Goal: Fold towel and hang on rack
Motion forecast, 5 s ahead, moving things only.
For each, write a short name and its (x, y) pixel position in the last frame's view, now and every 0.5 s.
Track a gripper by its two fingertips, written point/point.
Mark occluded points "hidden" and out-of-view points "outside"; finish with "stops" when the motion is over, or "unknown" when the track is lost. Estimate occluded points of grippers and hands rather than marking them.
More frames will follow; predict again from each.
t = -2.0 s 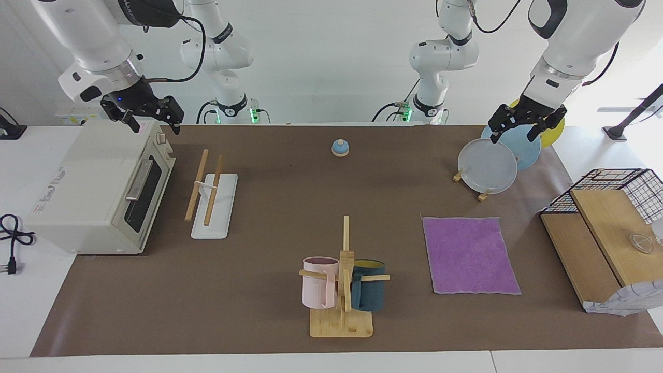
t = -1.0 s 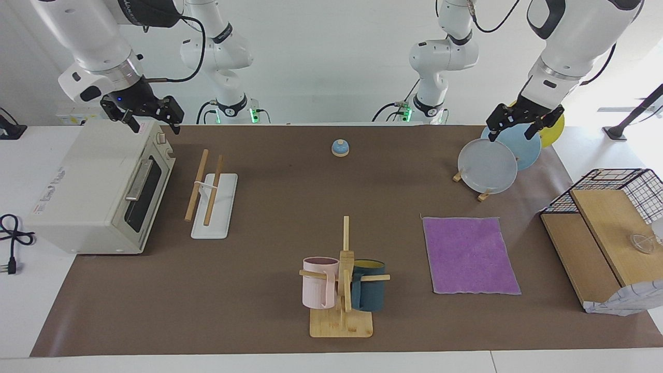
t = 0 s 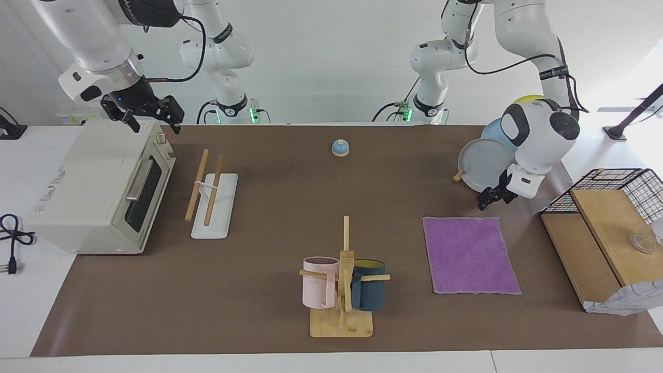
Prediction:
purple and grey towel: (470, 255) (470, 255) (470, 255) (470, 255) (470, 255) (470, 255) (465, 253) (449, 249) (439, 247) stops
robot's left gripper: (482, 206)/(506, 200) (485, 222)/(504, 213) (485, 225)/(499, 219) (489, 226)/(497, 222) (491, 227)/(497, 224) (493, 226)/(493, 226) (488, 220)/(488, 220) (441, 212)/(442, 212) (416, 215)/(416, 215) (409, 221)/(413, 222) (421, 220)/(449, 222)

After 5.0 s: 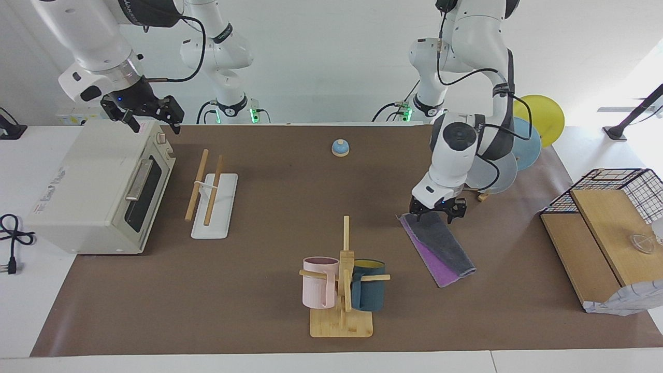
purple and grey towel: (438, 247) (438, 247) (438, 247) (438, 247) (438, 247) (439, 244) (429, 230) (419, 215) (407, 199) (365, 170) (348, 169)
robot's left gripper: (420, 220)/(448, 222) (435, 226)/(461, 226) (429, 225)/(452, 225) (429, 226)/(448, 226) (434, 227)/(445, 227) (439, 226)/(440, 226) (444, 222)/(445, 222) (434, 205)/(434, 204) (410, 183)/(410, 182) (371, 158)/(371, 158) (350, 154)/(349, 153)
robot's right gripper: (139, 130)/(177, 131) (139, 130)/(177, 131) (139, 130)/(177, 131) (139, 130)/(177, 131) (139, 130)/(177, 131) (139, 130)/(177, 131) (139, 130)/(177, 131) (139, 130)/(177, 131) (142, 130)/(180, 130) (237, 131)/(264, 129) (296, 125)/(299, 139)

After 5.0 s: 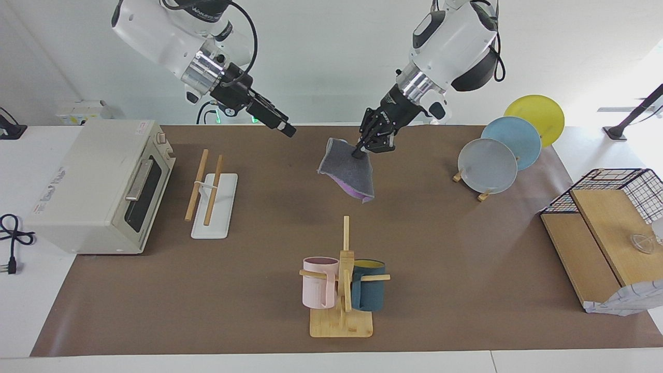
purple and grey towel: (348, 169) (334, 164) (333, 164) (330, 165) (331, 166) (319, 180) (291, 175) (228, 185) (205, 183) (198, 180) (207, 184)
robot's left gripper: (351, 155)/(350, 154) (340, 152)/(340, 151) (339, 152)/(338, 151) (339, 152)/(338, 151) (339, 152)/(338, 150) (350, 161)/(340, 142) (412, 181)/(404, 159) (469, 188)/(470, 171) (479, 180)/(497, 165) (484, 164)/(515, 157) (487, 137)/(521, 133)
robot's right gripper: (294, 125)/(298, 138) (317, 143)/(319, 163) (326, 151)/(327, 169) (331, 160)/(332, 163) (332, 161)/(332, 161) (323, 160)/(324, 160) (282, 163)/(282, 163) (214, 171)/(215, 171) (185, 172)/(186, 172) (172, 171)/(173, 171) (163, 172)/(181, 169)

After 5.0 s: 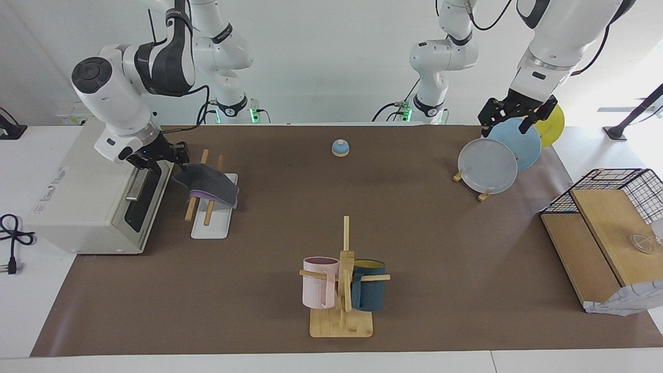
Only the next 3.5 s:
robot's left gripper: (486, 135)/(521, 131) (482, 137)/(516, 135) (485, 139)/(519, 137) (487, 147)/(521, 145) stops
robot's right gripper: (162, 172)/(183, 169) (150, 171)/(183, 166) (135, 151)/(171, 146) (138, 139)/(176, 135) stops

